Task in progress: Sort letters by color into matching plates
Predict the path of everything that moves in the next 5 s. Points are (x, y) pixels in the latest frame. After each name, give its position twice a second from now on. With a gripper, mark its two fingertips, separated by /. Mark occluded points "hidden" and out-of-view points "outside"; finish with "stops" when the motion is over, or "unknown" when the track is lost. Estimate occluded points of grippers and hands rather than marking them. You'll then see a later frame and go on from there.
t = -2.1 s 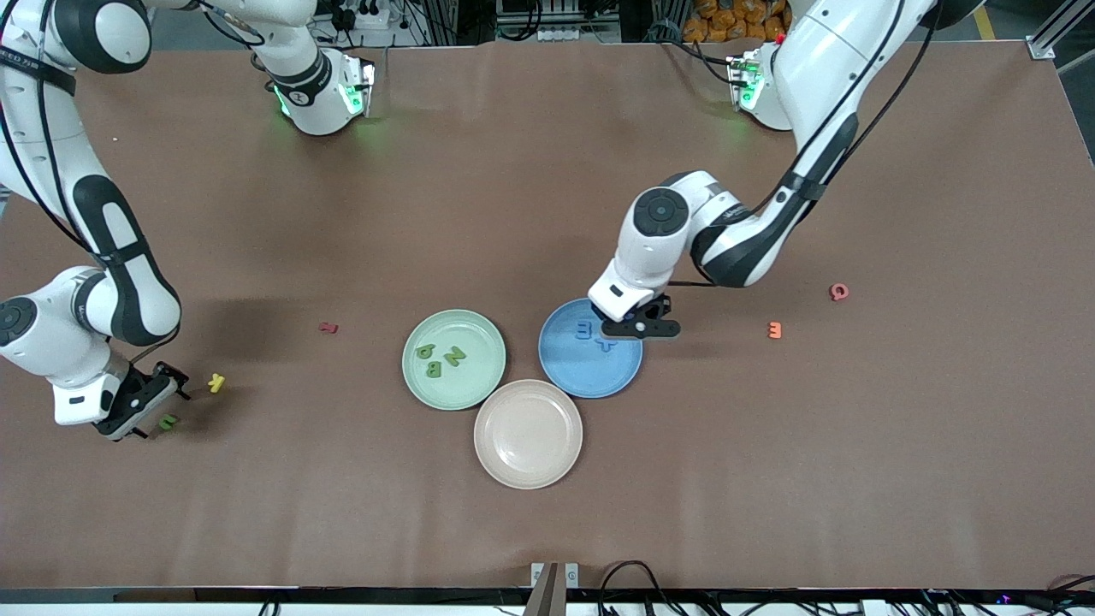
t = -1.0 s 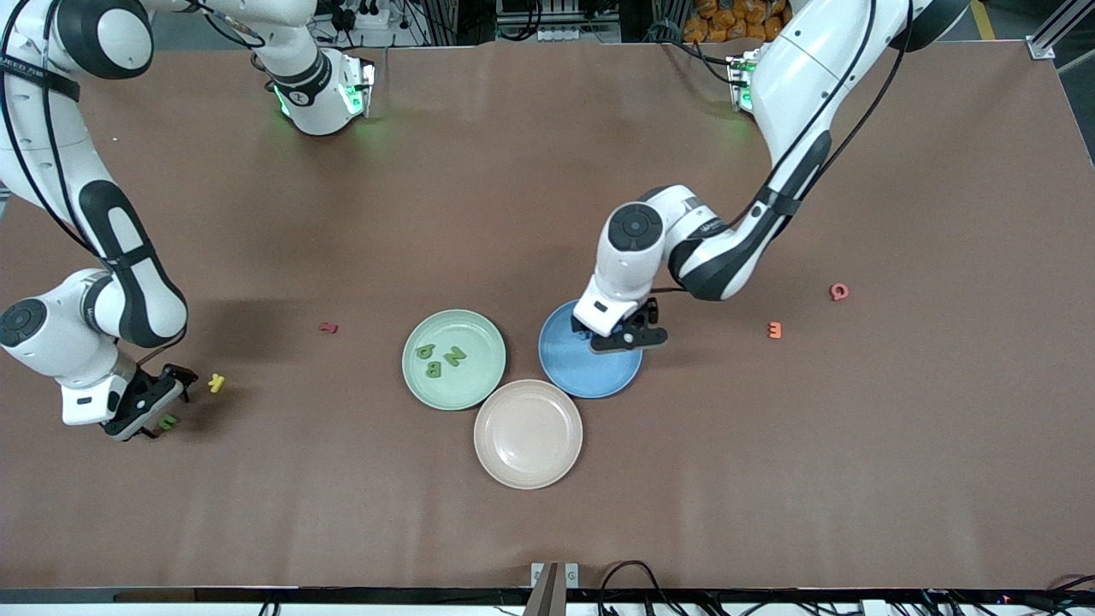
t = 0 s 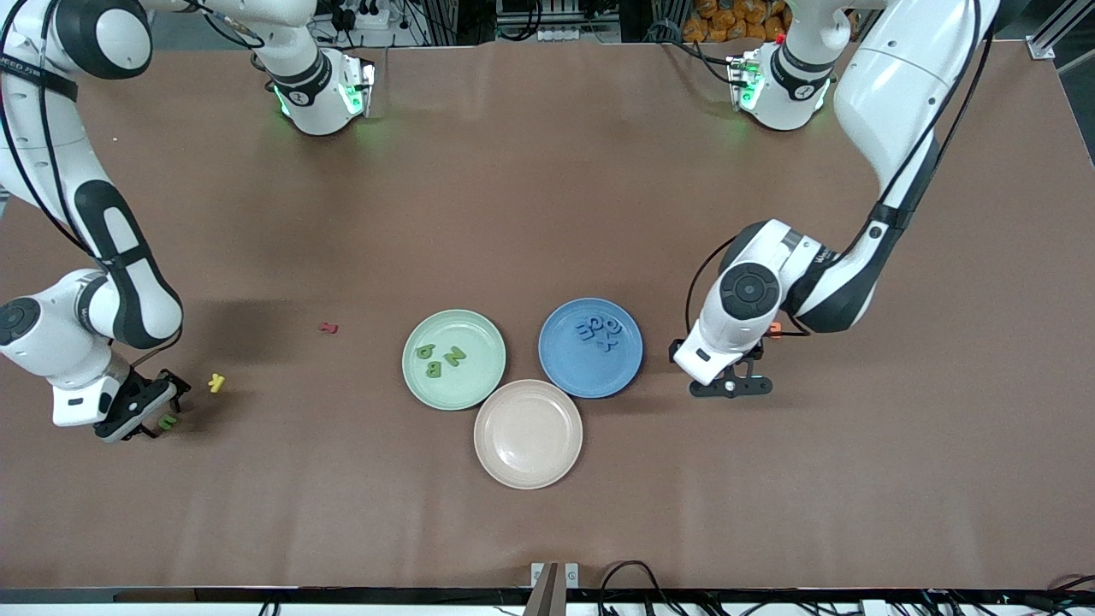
robot's left gripper: (686, 363)/(734, 360) (739, 349)/(788, 349) (760, 317)/(810, 320) (819, 289)/(873, 293) (870, 281)/(932, 282) (910, 245)/(978, 245) (942, 227)/(1015, 227) (944, 229)/(1017, 228) (948, 240)/(1022, 239) stops

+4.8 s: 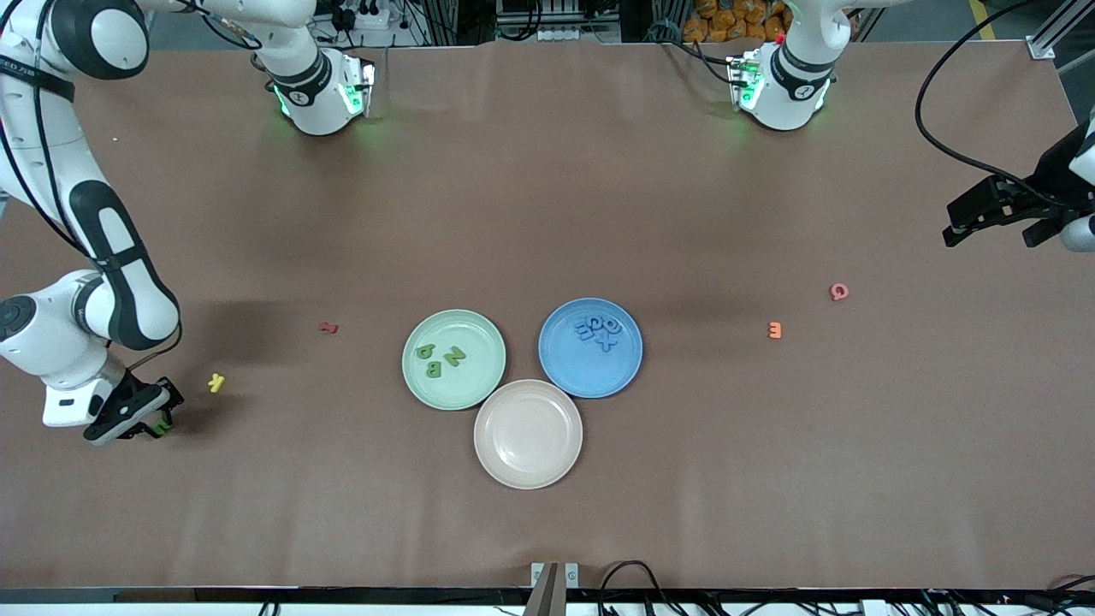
green letter R: (162, 428) (159, 428) (154, 431) (163, 434) (168, 436) hidden hidden hidden hidden (447, 352) (448, 352)
robot's right gripper: (156, 433)/(170, 423) (154, 433)/(168, 422) (149, 436)/(163, 426) (155, 442)/(171, 433) (181, 440)/(197, 434) (210, 432)/(226, 428) (253, 426)/(268, 425) (316, 409)/(330, 409) (373, 388)/(388, 387) (426, 360)/(441, 358) (438, 351)/(455, 348)

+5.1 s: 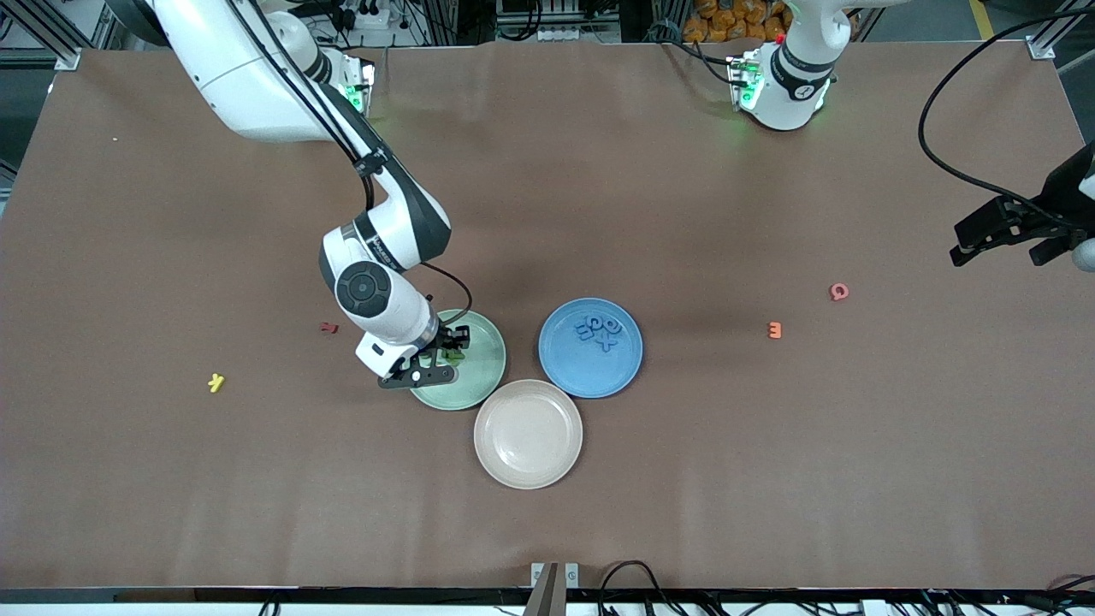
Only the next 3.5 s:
robot's right gripper: (433, 351)/(458, 348) (414, 355)/(459, 350) (346, 387)/(393, 377) (234, 411)/(285, 402) (165, 403)/(219, 398) (120, 371)/(176, 370) (76, 318)/(136, 325) (42, 260)/(108, 269)

